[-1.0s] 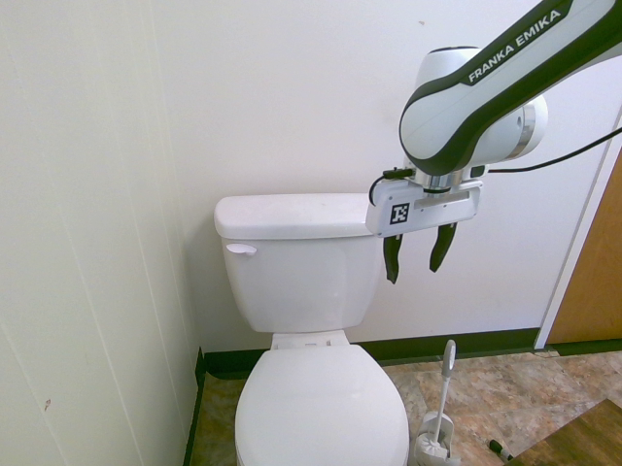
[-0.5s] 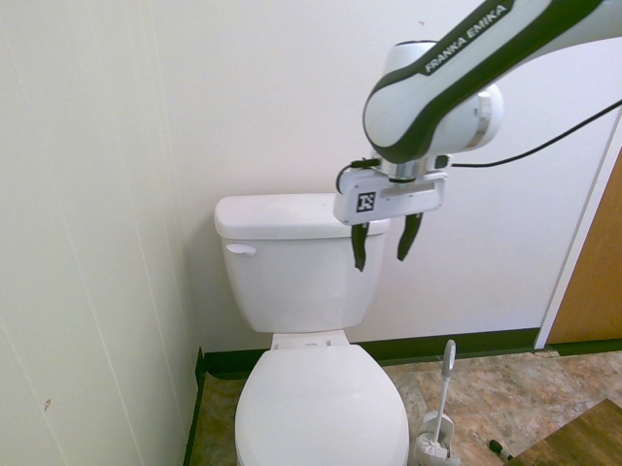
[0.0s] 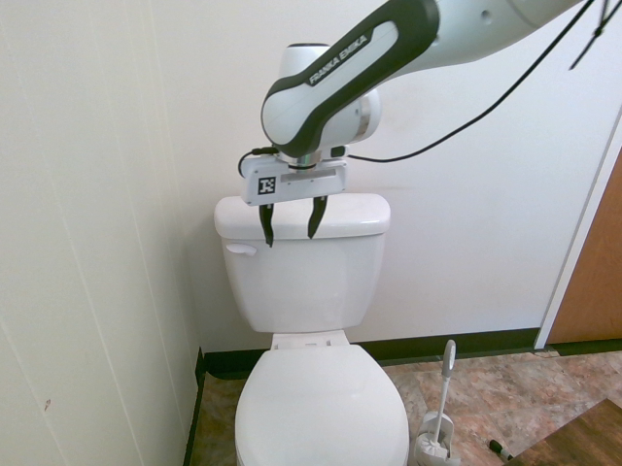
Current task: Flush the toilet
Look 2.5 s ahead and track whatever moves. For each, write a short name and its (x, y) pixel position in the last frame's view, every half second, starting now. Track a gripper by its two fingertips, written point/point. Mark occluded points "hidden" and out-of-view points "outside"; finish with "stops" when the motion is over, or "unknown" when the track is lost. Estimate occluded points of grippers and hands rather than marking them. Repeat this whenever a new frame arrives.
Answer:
robot gripper: (270, 246)/(310, 238) (234, 242)/(272, 235) (224, 242)/(259, 237) (227, 242)/(249, 239) (232, 247)/(244, 245) (236, 251)/(240, 250)

